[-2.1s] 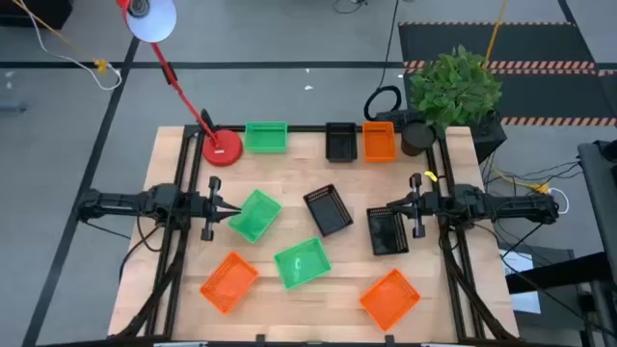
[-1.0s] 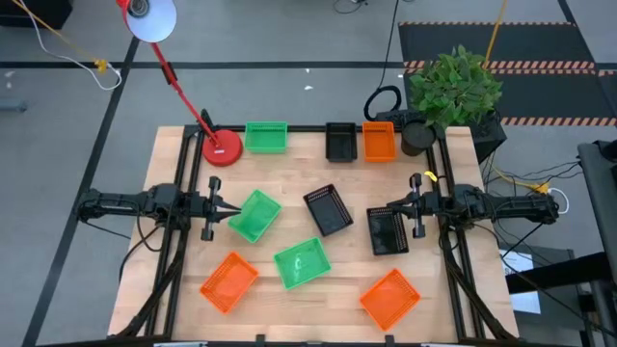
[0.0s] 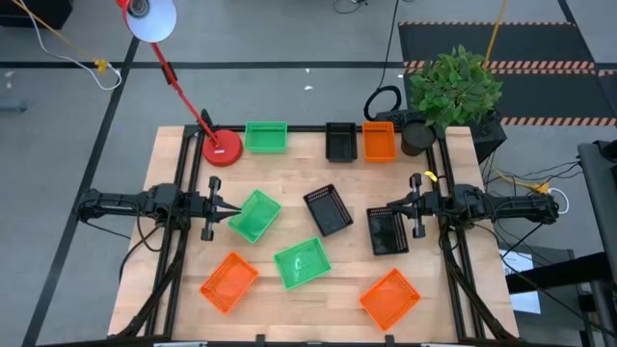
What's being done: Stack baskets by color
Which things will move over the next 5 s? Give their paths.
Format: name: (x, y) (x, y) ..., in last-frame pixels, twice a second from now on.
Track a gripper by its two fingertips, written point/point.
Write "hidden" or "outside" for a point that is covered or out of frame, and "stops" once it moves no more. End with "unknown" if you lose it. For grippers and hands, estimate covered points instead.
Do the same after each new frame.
robot's left gripper: (241, 211)/(241, 213) (241, 211)/(241, 213) (241, 211)/(241, 213) (241, 211)/(241, 213) (241, 211)/(241, 213) (241, 211)/(241, 213) (241, 211)/(241, 213) (239, 206)/(239, 208) (236, 193)/(236, 195) (259, 191)/(259, 194) (264, 193)/(264, 195)
robot's right gripper: (386, 207)/(386, 207) (386, 207)/(386, 207) (386, 207)/(386, 207) (388, 205)/(388, 205) (397, 193)/(397, 193) (398, 185)/(398, 185) (397, 179)/(397, 179) (389, 182)/(389, 182) (380, 186)/(380, 186) (374, 191)/(374, 191) (371, 198)/(371, 198)

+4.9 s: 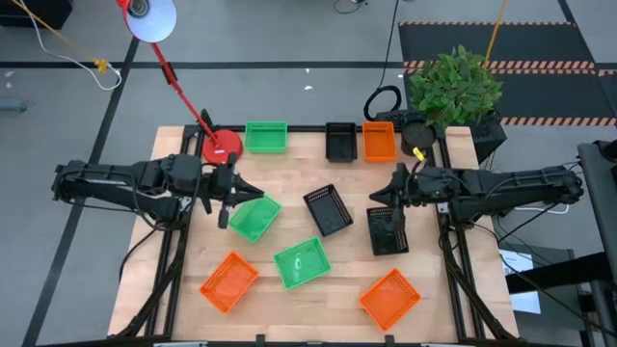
robot's right gripper: (370, 197)/(370, 197) (382, 211)/(383, 210) (394, 224)/(396, 222) (397, 231)/(406, 227) (399, 233)/(405, 230) (402, 231)/(402, 231) (398, 228)/(398, 228) (392, 219)/(392, 218) (395, 215)/(395, 215) (396, 220)/(399, 219) (397, 224)/(397, 224)

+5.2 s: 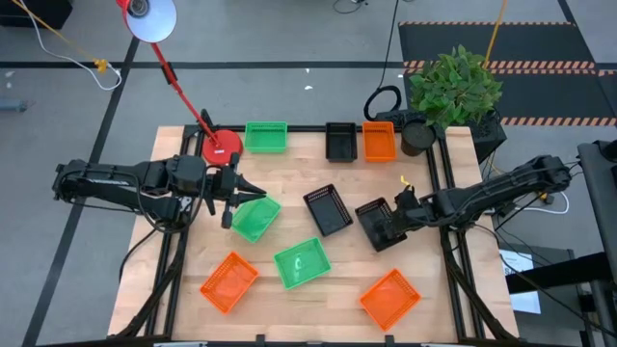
black plastic basket: (381, 225) (368, 201) (357, 169) (350, 144) (343, 128) (340, 124) (339, 131) (342, 132) (340, 135) (340, 138) (339, 141)
robot's right gripper: (393, 223)/(394, 223) (383, 200)/(383, 200) (371, 171)/(371, 171) (359, 141)/(360, 141) (355, 125)/(355, 125) (353, 131)/(353, 131) (353, 134)/(353, 134) (356, 135)/(357, 135) (353, 139)/(353, 139) stops

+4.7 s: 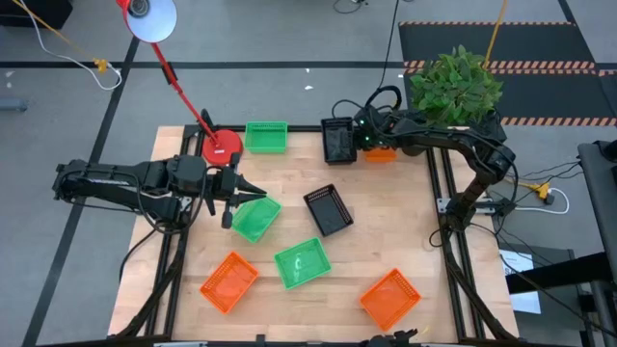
robot's left gripper: (266, 193)/(266, 195) (266, 193)/(266, 196) (267, 193)/(267, 195) (275, 194)/(274, 196) (277, 195)/(276, 198) (277, 195)/(276, 198) (277, 195)/(276, 198) (271, 209)/(272, 212) (262, 218)/(268, 225) (261, 224)/(268, 230) (261, 225)/(262, 226)
robot's right gripper: (350, 142)/(351, 142) (350, 137)/(353, 137) (335, 161)/(336, 160) (332, 168)/(332, 168) (329, 161)/(329, 161) (329, 160)/(329, 160) (337, 183)/(337, 183) (346, 209)/(346, 209) stops

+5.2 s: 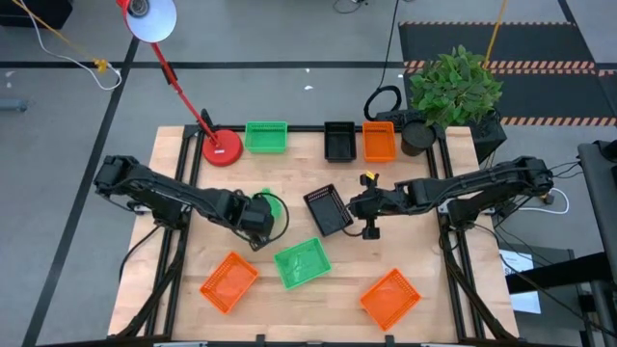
green plastic basket: (257, 212) (270, 183) (278, 153) (275, 136) (272, 126) (269, 129) (264, 130) (265, 130) (265, 132) stops
robot's left gripper: (258, 220)/(258, 220) (263, 195)/(263, 196) (268, 167)/(268, 167) (265, 144)/(265, 144) (265, 138)/(265, 138) (262, 139)/(262, 139) (258, 140)/(258, 141) (258, 141)/(258, 142) (259, 143)/(259, 144) (258, 143)/(258, 145) (259, 138)/(259, 146)
robot's right gripper: (348, 208)/(348, 208) (358, 205)/(358, 205) (368, 202)/(368, 202) (370, 207)/(370, 207) (371, 213)/(371, 213) stops

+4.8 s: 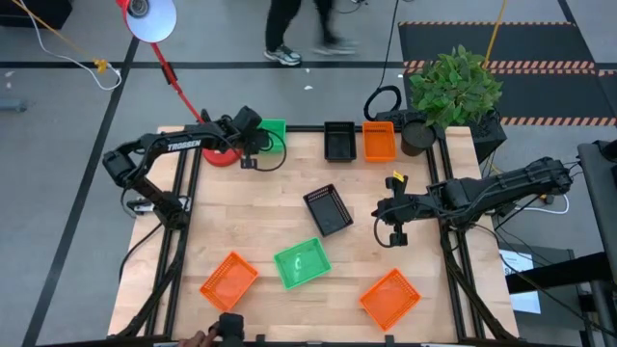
orange plastic basket: (389, 299) (389, 299) (389, 299) (389, 299) (389, 299) (389, 299) (389, 298) (386, 296) (384, 294) (383, 291) (376, 277)
robot's left gripper: (258, 140)/(258, 146) (259, 134)/(259, 146) (264, 139)/(268, 151) (269, 158)/(272, 171) (269, 161)/(272, 174) (270, 161)/(272, 174) (270, 161)/(273, 174) (271, 160)/(274, 173) (271, 160)/(274, 173) (271, 160)/(274, 173) (283, 165)/(284, 178)
robot's right gripper: (372, 213)/(372, 213) (372, 213)/(372, 213) (367, 213)/(367, 213) (365, 234)/(365, 234) (385, 278)/(385, 276) (406, 302)/(405, 298) (407, 321)/(406, 317) (404, 321)/(402, 317) (399, 312)/(396, 303) (403, 308)/(399, 301) (392, 294)/(392, 293)

